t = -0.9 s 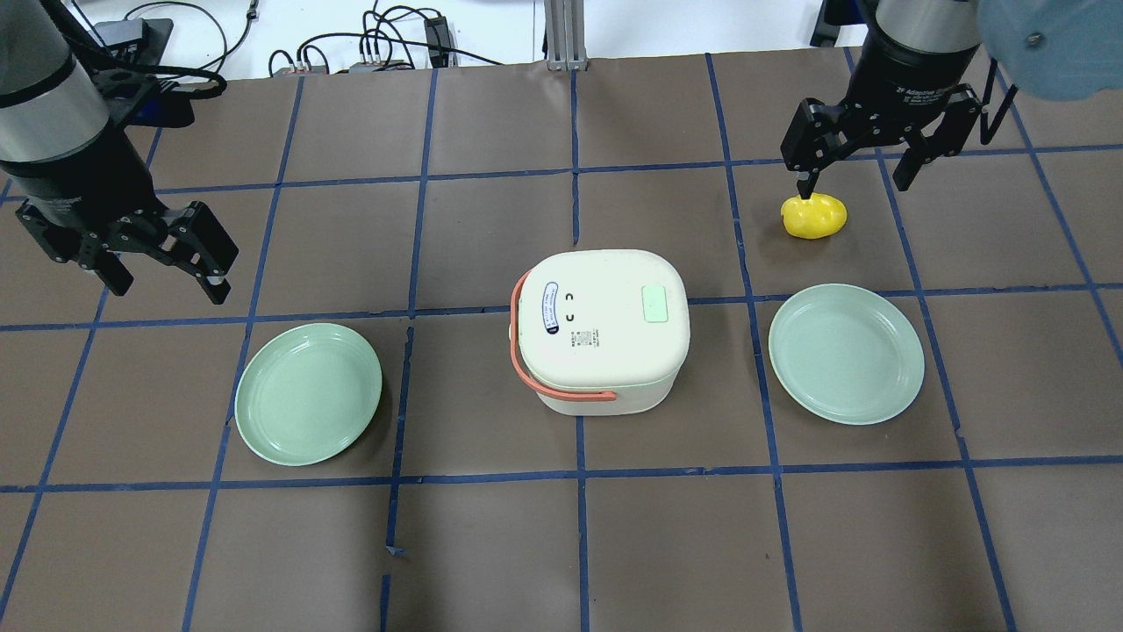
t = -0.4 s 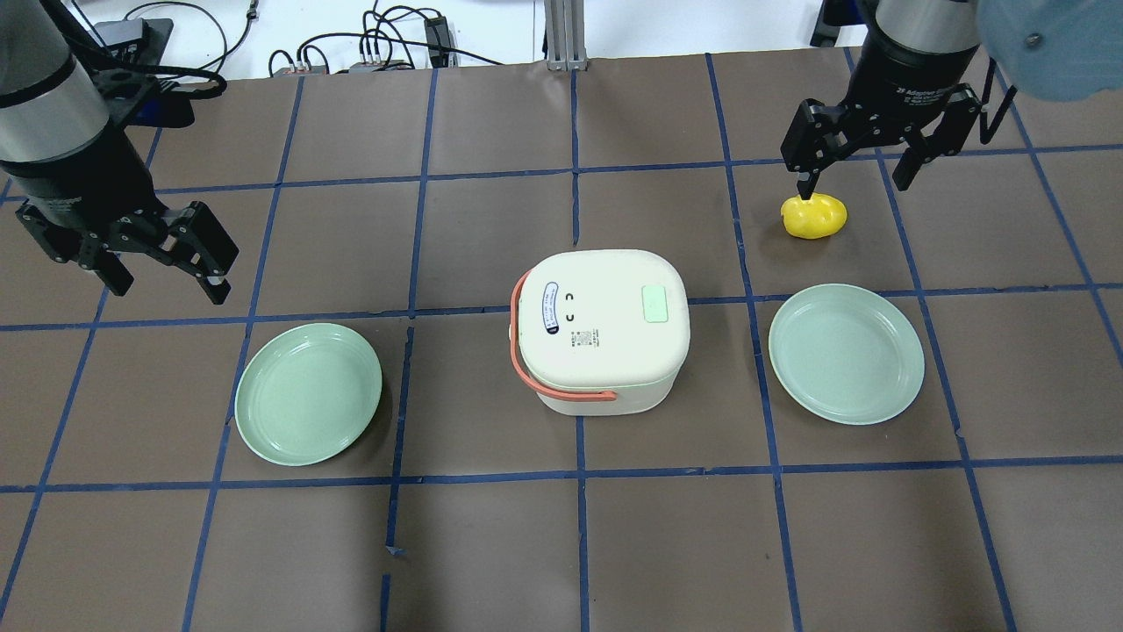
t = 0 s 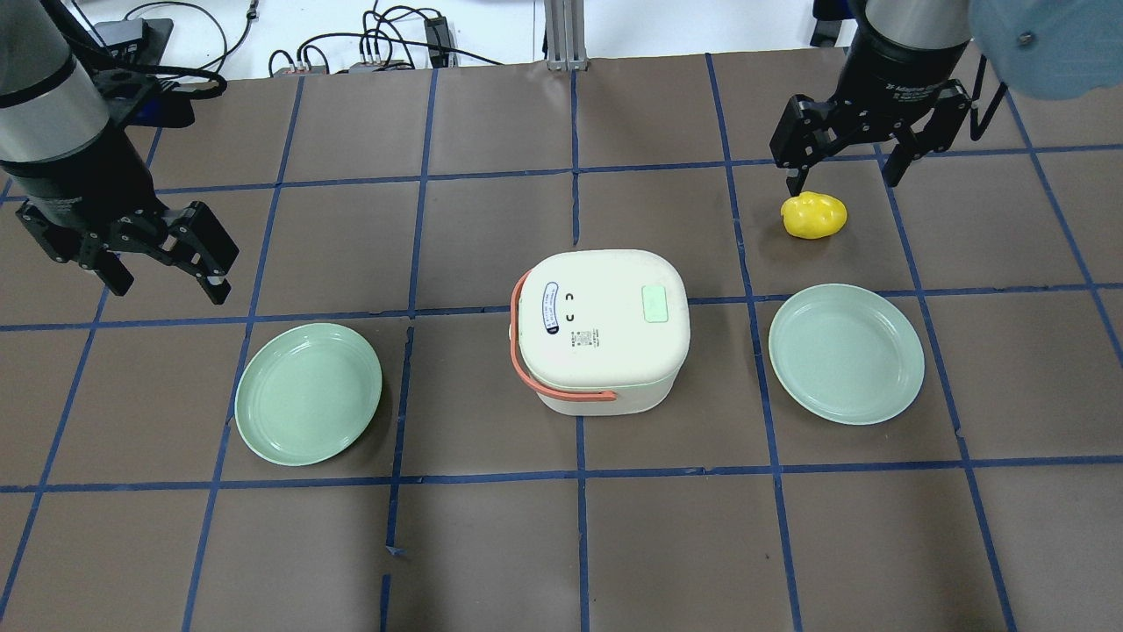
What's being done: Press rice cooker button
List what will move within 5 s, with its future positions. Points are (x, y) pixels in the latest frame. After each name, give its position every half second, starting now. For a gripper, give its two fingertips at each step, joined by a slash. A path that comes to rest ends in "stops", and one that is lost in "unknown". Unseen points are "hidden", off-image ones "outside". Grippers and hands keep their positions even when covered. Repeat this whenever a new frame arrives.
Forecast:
white rice cooker lid: (604, 318) (604, 318) (604, 318) (604, 318) (604, 318) (604, 318) (604, 318) (604, 318) (604, 317) (605, 316) (545, 287)
robot's right gripper: (795, 188)/(884, 180) (716, 199)/(802, 193) (662, 245)/(695, 245) (664, 268)/(670, 268) (656, 280)/(662, 280) (657, 298)/(663, 298) (656, 299)/(663, 299) (656, 299)/(661, 299) (657, 304)/(660, 304) (654, 287)/(662, 288) (631, 191)/(691, 197)

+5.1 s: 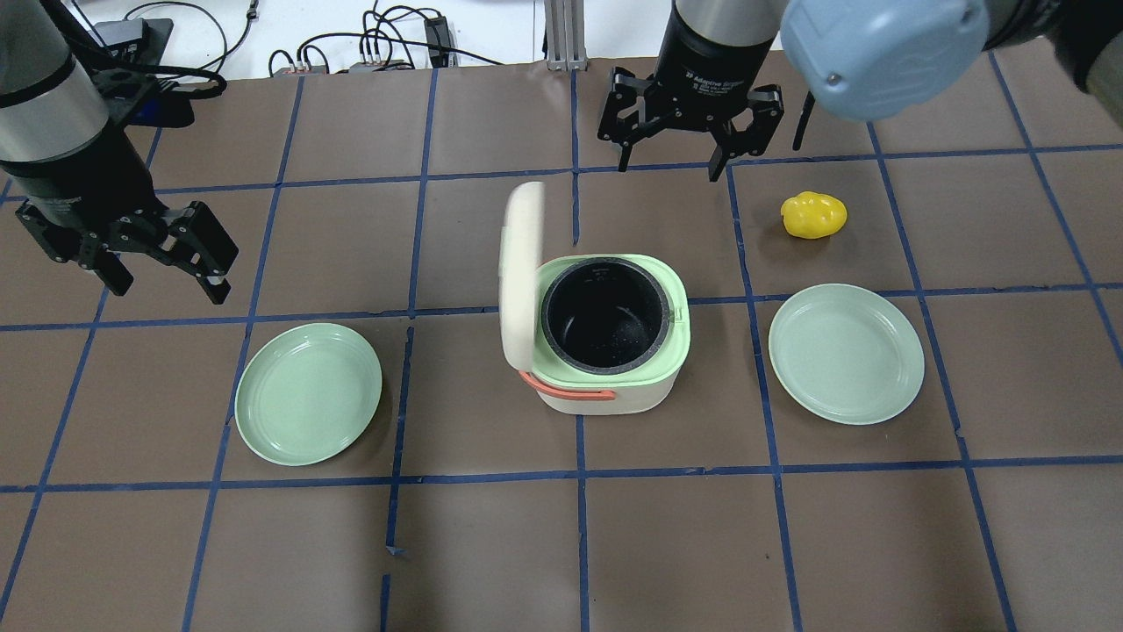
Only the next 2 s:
robot's right gripper: (631, 169)/(704, 177) (662, 144)/(750, 149) (724, 151)/(811, 149) (739, 159)/(826, 158) (739, 159)/(826, 157)

